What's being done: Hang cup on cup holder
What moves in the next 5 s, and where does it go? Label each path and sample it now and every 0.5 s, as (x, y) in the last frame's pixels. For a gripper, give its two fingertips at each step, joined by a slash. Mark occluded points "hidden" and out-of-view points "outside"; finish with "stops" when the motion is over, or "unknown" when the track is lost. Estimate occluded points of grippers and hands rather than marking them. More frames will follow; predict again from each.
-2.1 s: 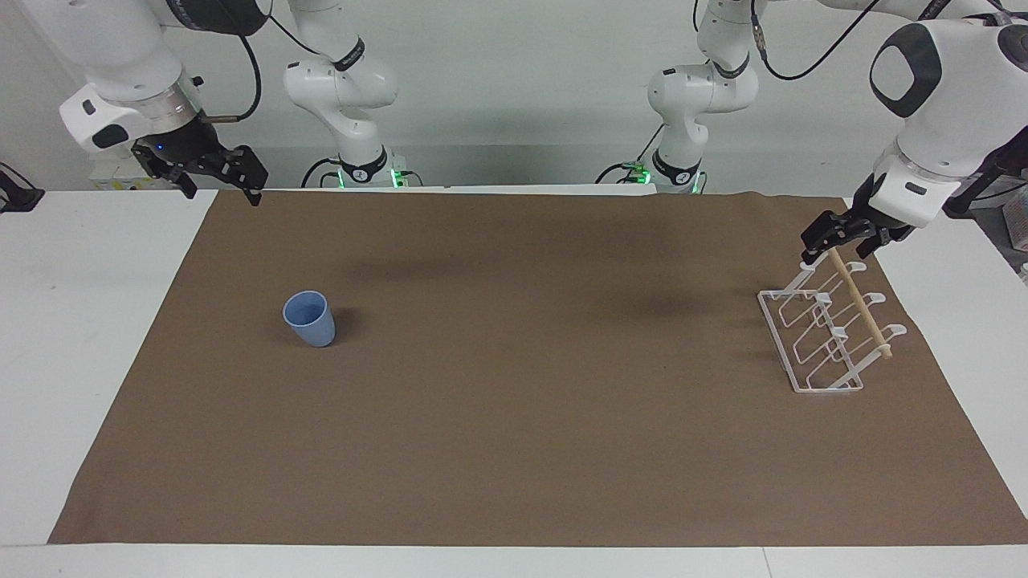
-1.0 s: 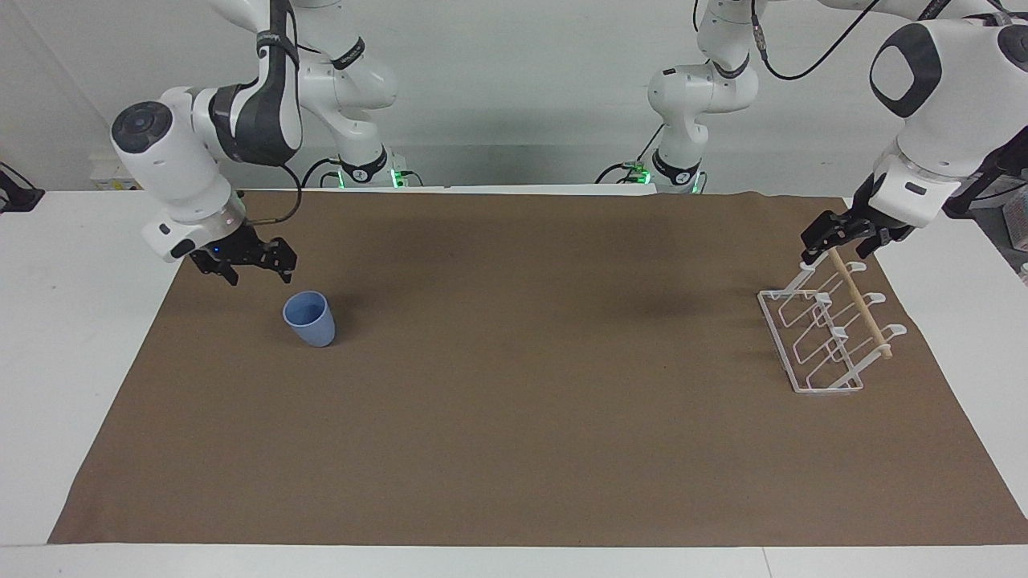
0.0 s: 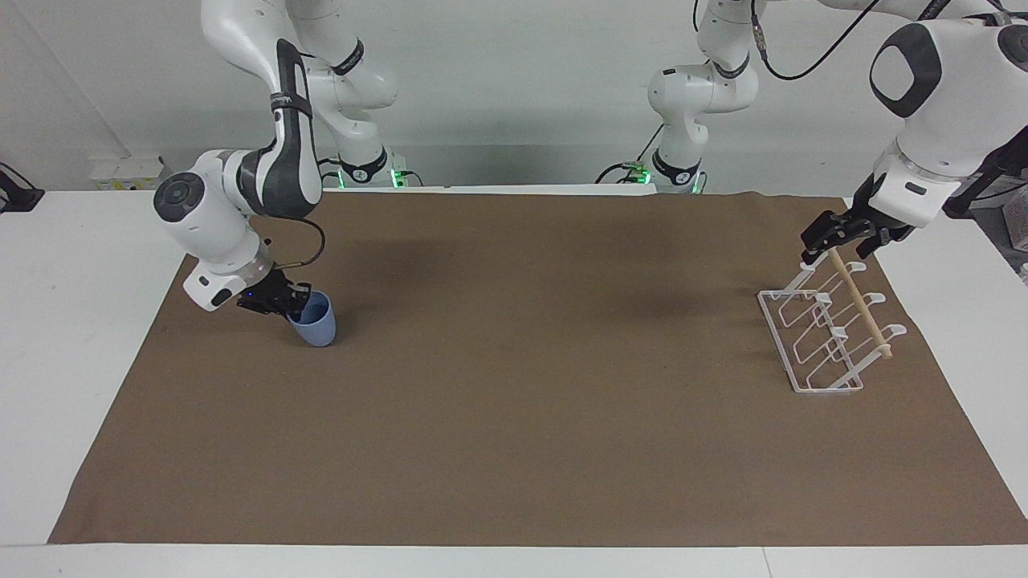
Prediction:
blue cup: (312, 318) (324, 291) (428, 248) (582, 247) (613, 253) (613, 254) (610, 254) (608, 255) (623, 256) (698, 266) (813, 294)
robot's left gripper: (810, 259)/(860, 253) (810, 259)/(860, 253) (813, 255)/(864, 248) (760, 258)/(793, 236) (669, 253)/(675, 218) (618, 264)/(617, 227) (618, 282)/(617, 244) (612, 286)/(612, 255) (611, 283)/(609, 252) (699, 288)/(694, 256) (838, 313)/(830, 277)
robot's right gripper: (291, 317)/(300, 316) (300, 296)/(302, 295) (413, 253)/(415, 252) (567, 246)/(568, 246) (593, 250)/(594, 250) (597, 248)/(599, 249) (597, 249)/(598, 249) (594, 252)/(595, 253) (582, 249)/(591, 250) (452, 262)/(486, 256) (304, 253)/(355, 253)

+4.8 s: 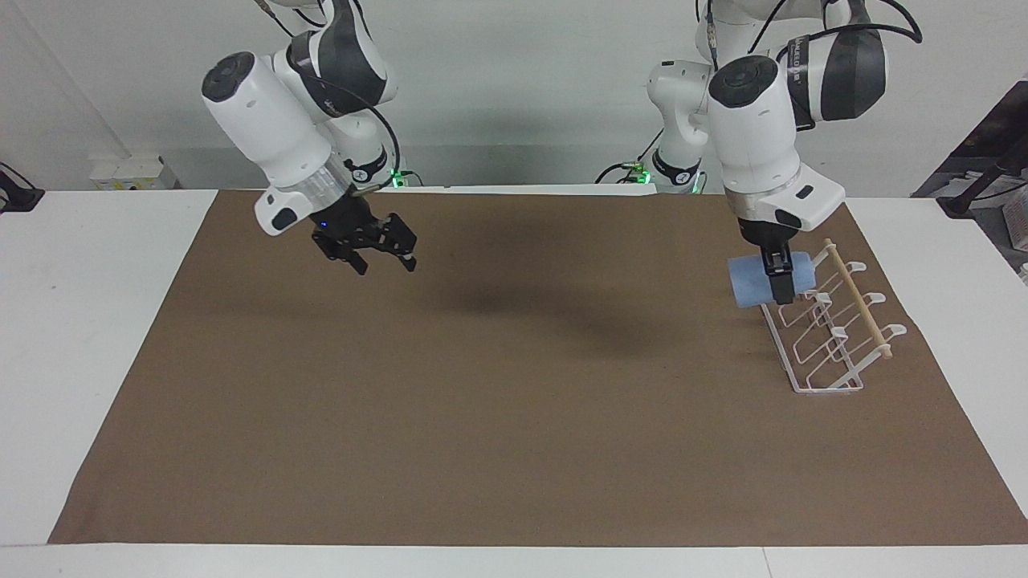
blue cup: (769, 278) (866, 314) (877, 325) (865, 326) (855, 334) (840, 343) (823, 349) stops
robot's left gripper: (780, 299)/(772, 265) (894, 336)/(886, 296) (897, 349)/(891, 308) (881, 345)/(874, 305) (870, 355)/(862, 316) (867, 363)/(860, 321) (883, 352)/(874, 301) (913, 303)/(915, 247) (853, 280)/(872, 234) (784, 254)/(828, 234) (792, 235)/(848, 233)
robot's right gripper: (372, 271)/(416, 267) (256, 217)/(312, 223) (217, 205)/(276, 211) (212, 197)/(271, 202) (211, 197)/(270, 202) (210, 197)/(269, 202) (201, 198)/(258, 205) stops

